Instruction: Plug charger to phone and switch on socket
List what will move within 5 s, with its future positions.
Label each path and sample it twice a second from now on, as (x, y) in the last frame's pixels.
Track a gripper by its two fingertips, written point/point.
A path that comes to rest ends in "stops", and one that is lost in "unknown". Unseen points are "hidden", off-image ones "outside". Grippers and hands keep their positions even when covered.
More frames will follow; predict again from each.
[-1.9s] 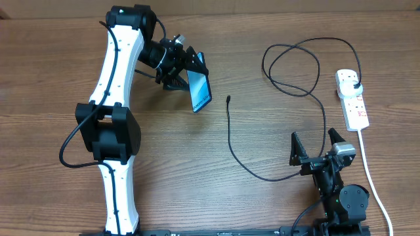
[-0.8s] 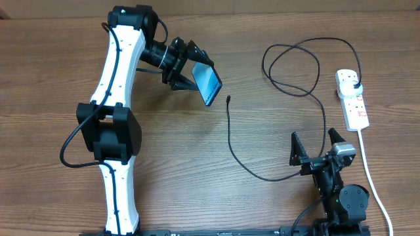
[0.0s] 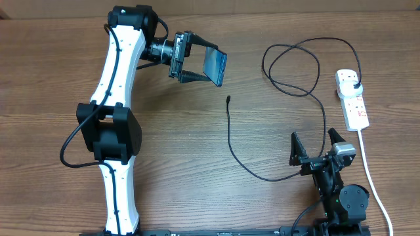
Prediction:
robot's right gripper: (295, 134)/(330, 129) (295, 134)/(330, 129) (295, 133)/(330, 129) (295, 133)/(330, 129) (295, 133)/(330, 129) (295, 133)/(330, 129) (295, 133)/(330, 129) (295, 133)/(330, 129) (295, 133)/(330, 129) (290, 135)/(323, 130) (281, 138)/(311, 130)

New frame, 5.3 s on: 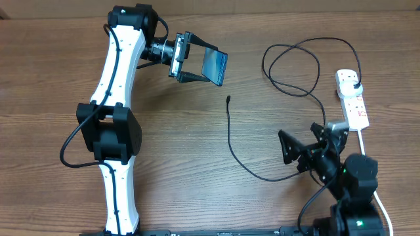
blue-screen smartphone: (215, 66) (205, 77) (193, 83) (206, 85) (214, 90) (223, 94) (228, 96) (227, 96) (226, 93) (226, 91) (231, 85)
robot's left gripper: (210, 76)/(216, 49) (197, 87)/(208, 64) (185, 92)/(196, 71) (197, 93)/(209, 73) (209, 97)/(222, 77) (218, 102)/(232, 83) (219, 102)/(233, 83) (219, 102)/(233, 83) (219, 99)/(232, 80) (216, 101)/(234, 76) (216, 88)/(238, 64)
robot's right gripper: (281, 131)/(311, 124) (263, 113)/(285, 107) (249, 87)/(262, 92) (229, 90)/(240, 98) (220, 91)/(231, 98) (224, 93)/(232, 98) (227, 94)/(231, 97) (228, 95)/(230, 96) (228, 92)/(229, 92) (230, 89)/(230, 89) (237, 86)/(237, 86)

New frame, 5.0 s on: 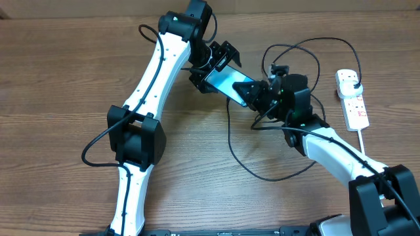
blue-screen smartphone: (231, 85) (248, 70) (261, 47) (266, 33) (254, 39) (253, 38) (251, 38) (228, 41) (200, 45) (177, 48) (177, 48)
robot's left gripper: (216, 88)/(238, 64) (223, 58)/(239, 32) (247, 47)/(257, 25) (247, 45)/(256, 26) (247, 34)/(251, 26) (247, 30)/(248, 28) (247, 30)/(247, 29) (226, 32)/(226, 32) (172, 39)/(172, 38) stops
robot's right gripper: (237, 86)/(237, 86) (257, 66)/(257, 66) (265, 46)/(265, 46) (267, 37)/(267, 37) (255, 43)/(255, 43) (256, 42)/(256, 42) (257, 37)/(254, 44) (252, 41)/(248, 69) (235, 86)/(248, 101) (237, 86)/(252, 94) (228, 99)/(243, 105)

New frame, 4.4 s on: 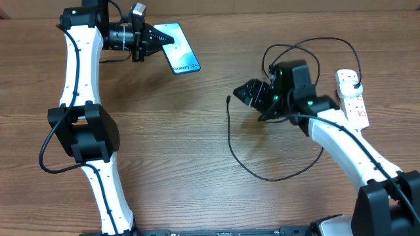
blue-screen smartphone: (177, 49) (177, 48) (177, 48) (177, 49) (177, 49) (177, 50) (181, 45) (187, 40) (192, 36) (196, 34) (199, 31)
black charger cable plug: (228, 100) (228, 100) (228, 100) (228, 100) (224, 100) (227, 88) (220, 86) (211, 80) (208, 75) (208, 71) (208, 68)
robot's left gripper: (172, 41)/(172, 41) (173, 41)/(173, 40) (173, 41)/(173, 41) (173, 41)/(173, 41) (173, 41)/(173, 41) (172, 42)/(172, 42) (176, 36)/(176, 36) (185, 32)/(185, 32) (185, 23)/(185, 23) (196, 23)/(196, 23) (195, 23)/(195, 22)
robot's right gripper: (236, 92)/(252, 101) (231, 95)/(246, 101) (220, 104)/(232, 108) (221, 103)/(229, 106) (224, 105)/(224, 105) (226, 94)/(226, 94) (226, 95)/(226, 95) (209, 91)/(209, 91) (208, 83)/(208, 83) (208, 79)/(208, 79) (208, 78)/(208, 78)

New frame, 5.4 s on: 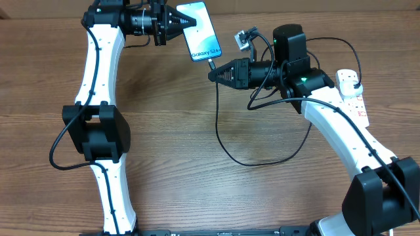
robot's left gripper: (195, 23)/(195, 22) (195, 23)/(195, 22) (195, 23)/(195, 22) (195, 23)/(195, 23) (196, 23)/(196, 23) (197, 23)/(197, 23) (198, 24)/(198, 23) (201, 24)/(201, 24) (201, 24)/(201, 24) (205, 25)/(205, 25) (205, 25)/(205, 25)

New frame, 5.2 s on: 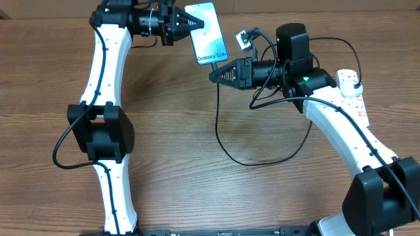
blue-screen smartphone: (206, 33) (205, 33) (194, 60) (185, 85) (185, 99) (186, 100) stops
black charger cable plug: (215, 66) (213, 68) (202, 92) (189, 115) (190, 128) stops
robot's left gripper: (203, 24)/(203, 24) (202, 24)/(202, 24) (191, 53)/(191, 53) (182, 81)/(182, 80) (183, 94)/(183, 94) (179, 96)/(185, 93) (175, 97)/(183, 94) (176, 97)/(182, 93) (166, 70)/(174, 66) (135, 22)/(166, 16) (128, 25)/(161, 18)
robot's right gripper: (212, 75)/(213, 75) (212, 72)/(217, 73) (218, 70)/(225, 72) (221, 73)/(229, 77) (222, 74)/(231, 77) (222, 74)/(231, 77) (222, 74)/(231, 77) (222, 74)/(231, 77) (239, 83)/(250, 87) (312, 61)/(312, 61) (376, 72)/(376, 72)

